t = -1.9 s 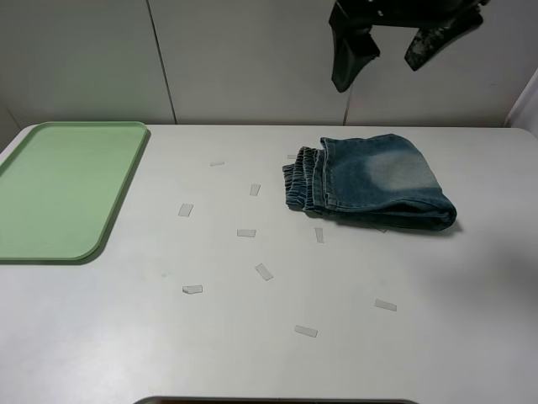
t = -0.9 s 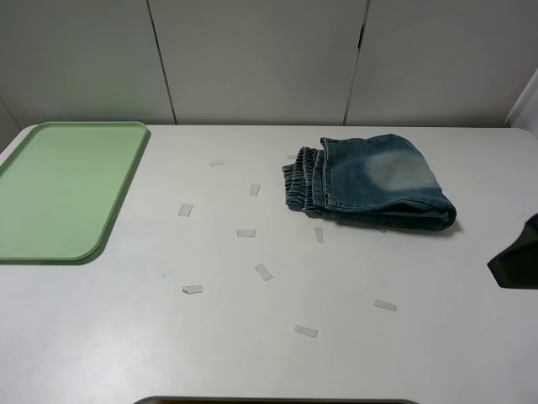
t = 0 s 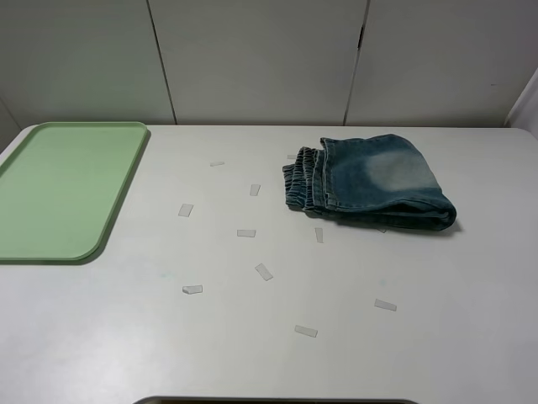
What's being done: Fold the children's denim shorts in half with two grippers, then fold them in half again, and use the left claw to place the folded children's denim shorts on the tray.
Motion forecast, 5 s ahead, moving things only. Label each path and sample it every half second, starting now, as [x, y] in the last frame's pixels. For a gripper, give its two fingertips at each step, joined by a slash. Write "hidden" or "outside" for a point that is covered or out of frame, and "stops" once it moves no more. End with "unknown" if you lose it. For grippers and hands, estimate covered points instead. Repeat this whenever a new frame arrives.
left black gripper: outside outside outside outside outside outside [0, 152]/[32, 153] [71, 140]/[149, 142] [199, 146]/[266, 148] [254, 171]/[318, 172] [266, 192]/[327, 189]

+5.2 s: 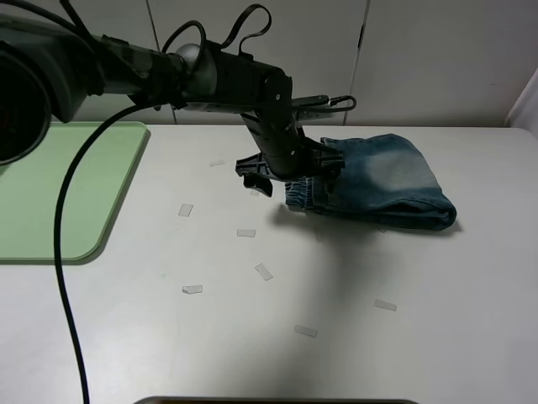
folded blue denim shorts: [372, 182] [373, 182] [375, 182] [375, 180] [358, 182] [311, 184] [253, 181] [202, 174] [152, 169] [121, 167] [94, 166]
left black gripper: [270, 196]/[329, 192] [285, 197]/[323, 193] [301, 198]/[318, 195] [310, 194]/[317, 193] [294, 187]/[302, 185] [249, 168]/[258, 167] [197, 150]/[206, 150] [144, 141]/[153, 140] [91, 137]/[100, 137] [60, 137]/[66, 136] [33, 137]/[36, 136]

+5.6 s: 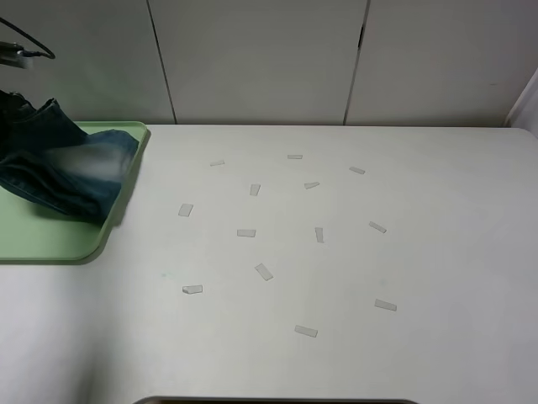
folded blue denim shorts: [61, 164] [60, 169] [59, 175] stops
left black gripper: [0, 137]/[0, 136] [0, 136]/[17, 135] [0, 135]/[34, 134] [0, 97]/[22, 94] outside outside outside outside outside outside outside

